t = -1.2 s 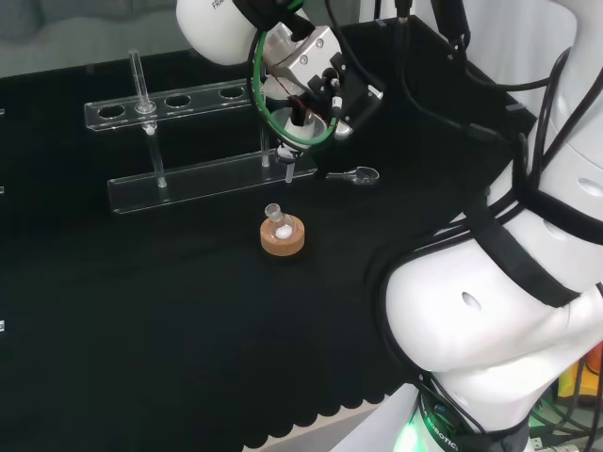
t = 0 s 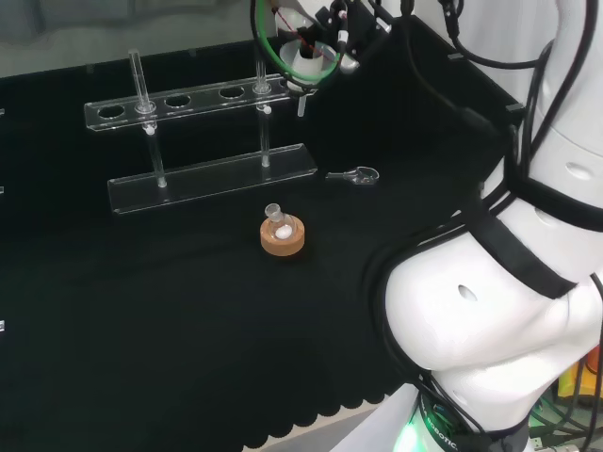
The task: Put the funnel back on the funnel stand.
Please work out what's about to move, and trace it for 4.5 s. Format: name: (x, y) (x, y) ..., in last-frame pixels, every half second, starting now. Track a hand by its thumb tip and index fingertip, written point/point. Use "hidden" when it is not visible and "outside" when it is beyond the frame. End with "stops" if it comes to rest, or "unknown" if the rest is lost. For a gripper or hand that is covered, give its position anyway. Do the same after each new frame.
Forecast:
translucent plastic funnel: (306, 76) (307, 55) (302, 35) (297, 37) (298, 46) (299, 55) (296, 65) (292, 77) stops
five-fingered robot hand: (295, 92)/(307, 55) (294, 73)/(307, 33) (287, 53)/(301, 14) (284, 55)/(296, 16) (285, 63)/(296, 24) (286, 72)/(296, 34) (285, 73)/(290, 32) (284, 73)/(284, 27) (288, 68)/(284, 19) (297, 63)/(293, 13)

